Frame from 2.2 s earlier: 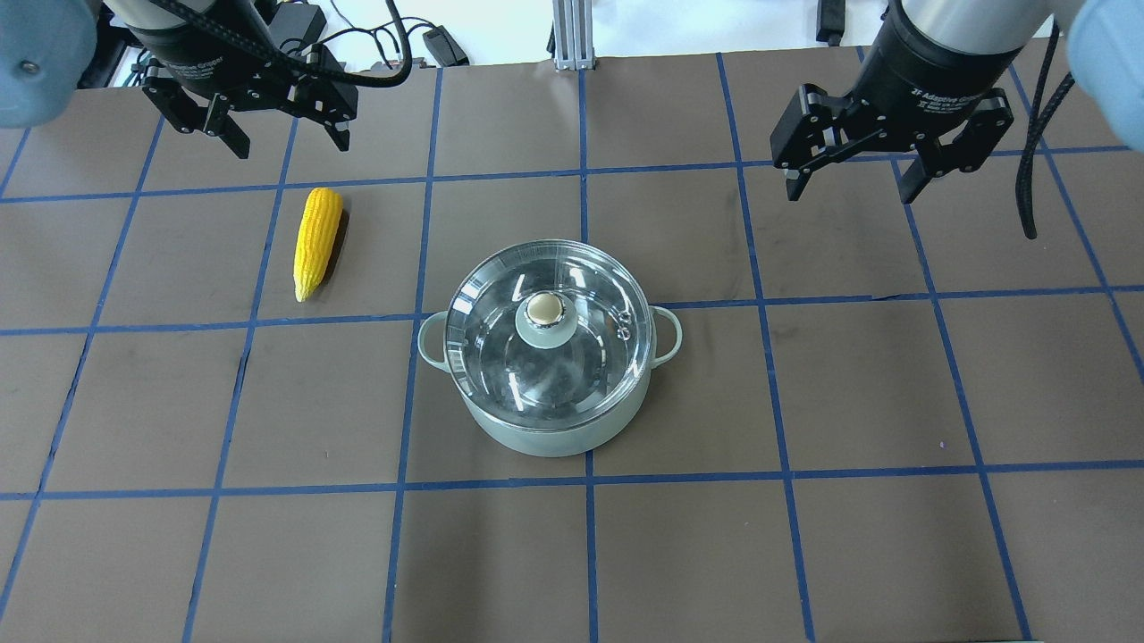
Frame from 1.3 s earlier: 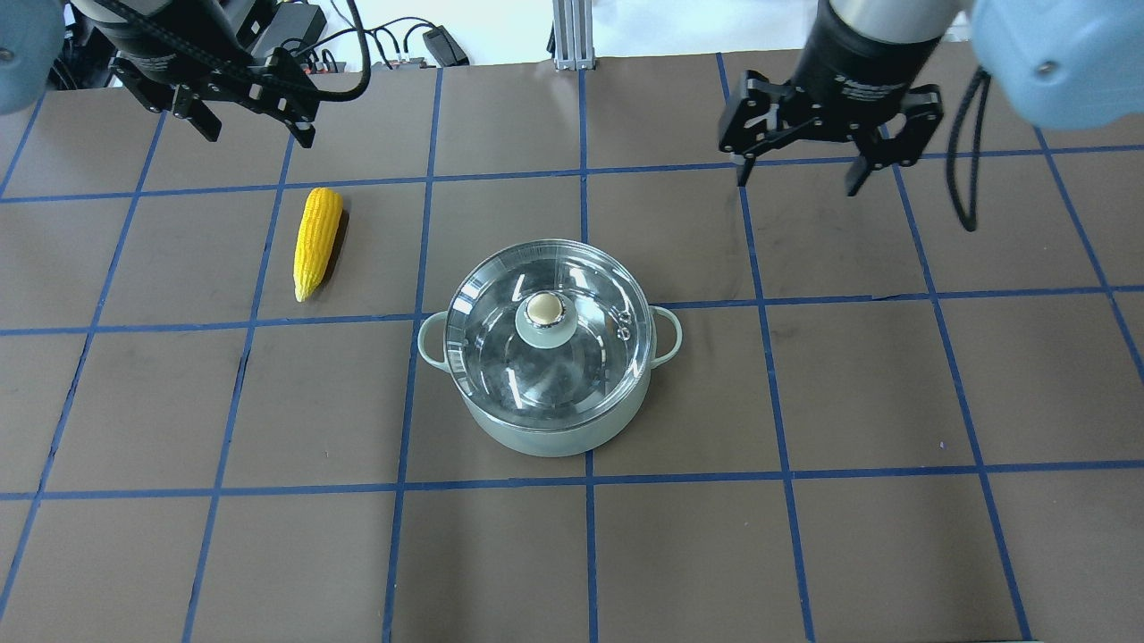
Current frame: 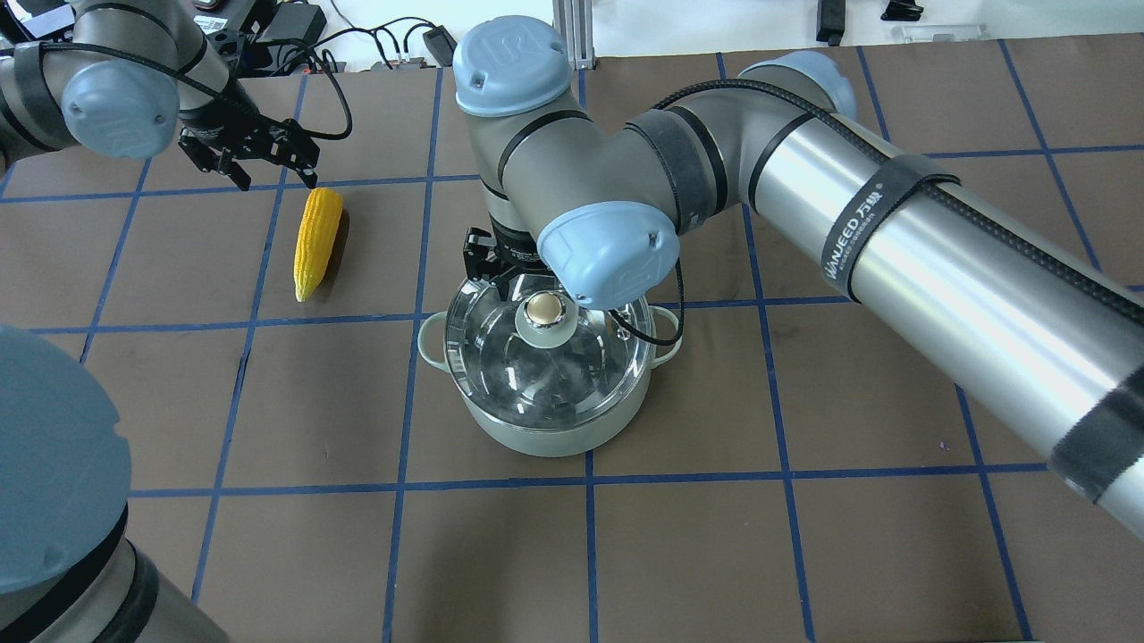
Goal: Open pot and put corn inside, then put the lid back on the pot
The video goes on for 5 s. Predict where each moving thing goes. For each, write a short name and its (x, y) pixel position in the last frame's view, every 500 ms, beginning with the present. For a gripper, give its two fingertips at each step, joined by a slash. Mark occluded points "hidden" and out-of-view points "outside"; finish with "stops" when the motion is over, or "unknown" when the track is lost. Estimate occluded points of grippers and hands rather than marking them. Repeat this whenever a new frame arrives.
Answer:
yellow corn cob: (316, 243) (316, 243) (316, 243) (315, 242) (296, 226) (297, 204) (377, 220) (490, 257) (518, 299) (538, 341) (545, 360)
glass pot lid with knob: (547, 334) (547, 334) (545, 332) (568, 312) (658, 281) (781, 263) (831, 259) (838, 259) stops
robot's left gripper: (251, 186)/(312, 184) (274, 215)/(331, 212) (288, 229)/(342, 226) (302, 229)/(338, 227) (291, 215)/(318, 213) (273, 183)/(299, 179) (378, 170)/(404, 165) (480, 225)/(507, 220) (522, 307)/(549, 303) (532, 328)/(559, 325) (536, 335)/(561, 332)
robot's right gripper: (508, 296)/(583, 303) (513, 305)/(581, 312) (526, 307)/(567, 311) (533, 280)/(576, 285) (628, 243)/(679, 245) (774, 219)/(831, 218) (812, 221)/(870, 218) stops

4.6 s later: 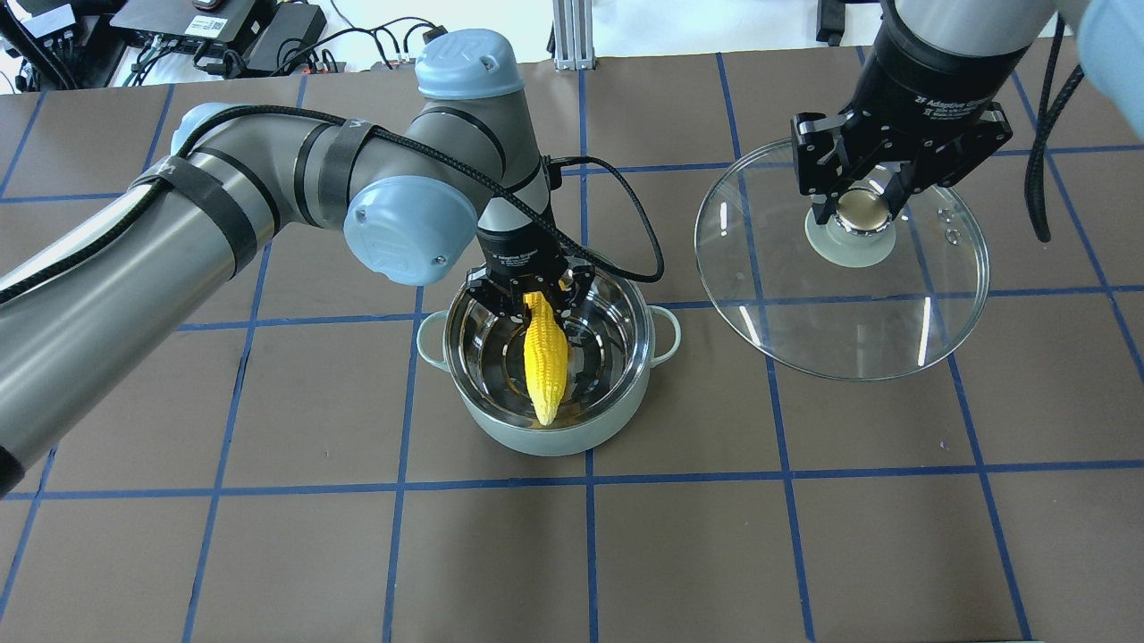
glass pot lid with knob: (842, 259) (842, 259) (842, 259) (842, 259) (841, 258) (808, 259) (654, 281) (574, 310) (535, 328) (538, 332) (540, 336)
robot's left gripper: (533, 330)/(559, 327) (537, 338)/(561, 334) (533, 341)/(562, 337) (505, 327)/(578, 319) (443, 288)/(524, 281) (336, 195)/(426, 192) (266, 161)/(360, 158) (233, 156)/(328, 154) (233, 158)/(328, 156) (233, 160)/(329, 158) (239, 171)/(333, 169)
robot's right gripper: (817, 219)/(876, 217) (818, 219)/(876, 217) (817, 219)/(876, 217) (817, 219)/(875, 216) (816, 219)/(874, 216) (792, 219)/(850, 220) (637, 240)/(688, 243) (525, 282)/(570, 287) (514, 298)/(557, 302) (517, 305)/(559, 308) (518, 307)/(560, 310)

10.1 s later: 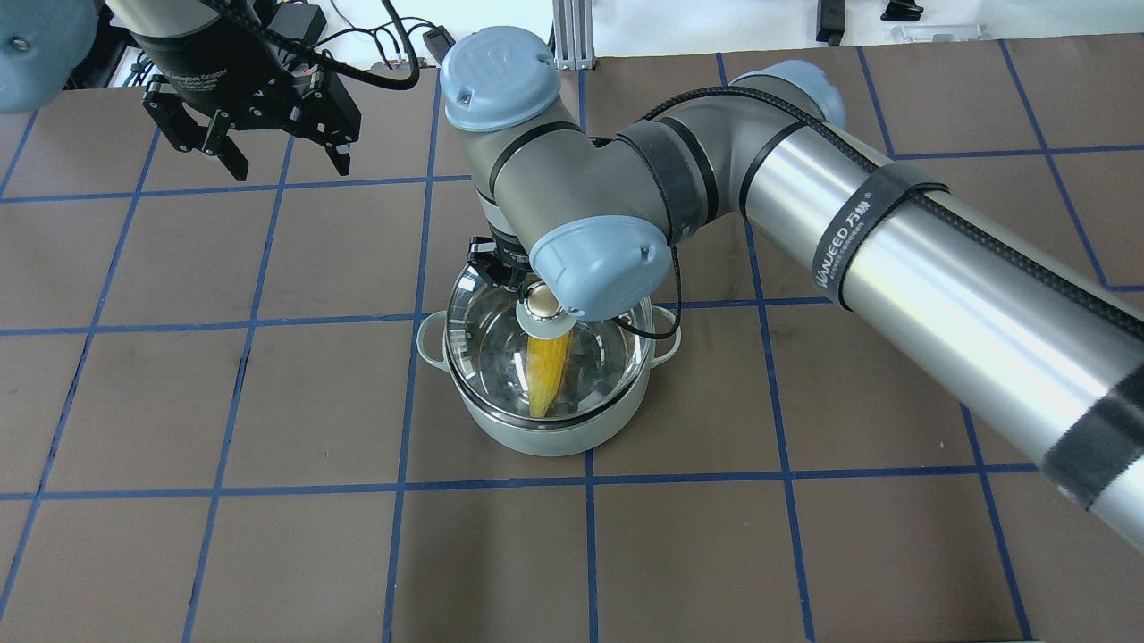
robot's right gripper: (524, 297)/(575, 299) (528, 298)/(567, 301) (528, 297)/(567, 300) (528, 297)/(567, 302) (524, 291)/(563, 296) (523, 300)/(562, 306) (527, 306)/(566, 312) (533, 303)/(572, 309) (527, 299)/(578, 308) (548, 260)/(631, 272) (710, 216)/(812, 220)

